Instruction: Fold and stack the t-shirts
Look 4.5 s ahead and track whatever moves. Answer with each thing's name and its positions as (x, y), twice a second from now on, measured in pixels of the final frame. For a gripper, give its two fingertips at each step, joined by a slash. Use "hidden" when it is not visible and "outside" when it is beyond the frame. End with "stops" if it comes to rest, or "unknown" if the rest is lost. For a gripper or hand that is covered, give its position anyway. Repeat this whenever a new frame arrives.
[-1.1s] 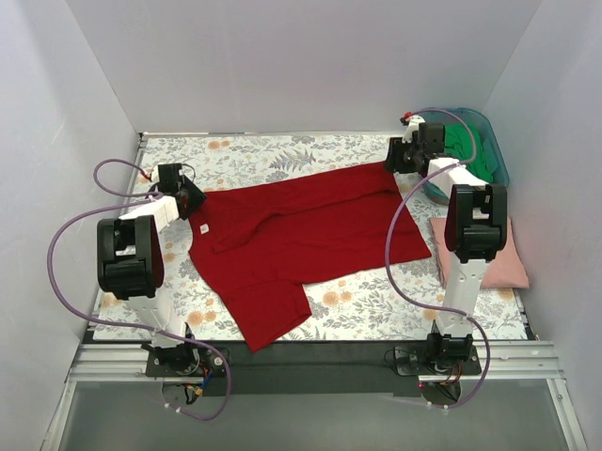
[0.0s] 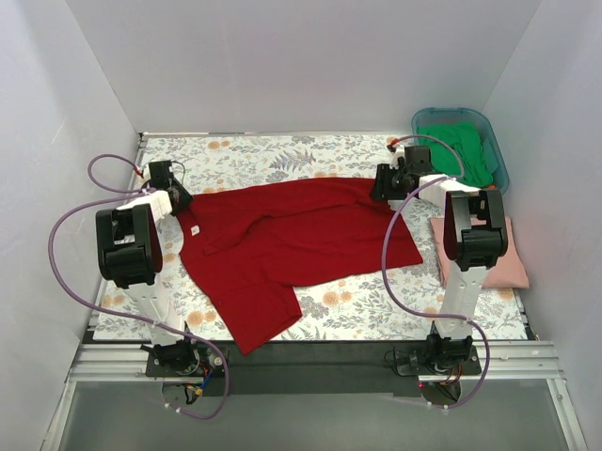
red t-shirt: (288, 245) (289, 244) (289, 244) (289, 243) (288, 242) (286, 237) (285, 231) stops
robot's left gripper: (181, 207)/(188, 201) (179, 199)/(194, 188) (183, 199)/(197, 188) (185, 203)/(198, 193) (186, 202)/(194, 196) (188, 190)/(190, 189) (183, 189)/(195, 181) (172, 165)/(196, 149) (192, 231)/(216, 216) (198, 232)/(220, 221)
robot's right gripper: (371, 195)/(382, 196) (380, 172)/(391, 171) (377, 176)/(385, 175) (378, 177)/(381, 177) (380, 178)/(380, 178) (384, 168)/(384, 168) (383, 169)/(389, 168) (372, 151)/(384, 150) (283, 205)/(292, 204) (262, 216)/(271, 217)

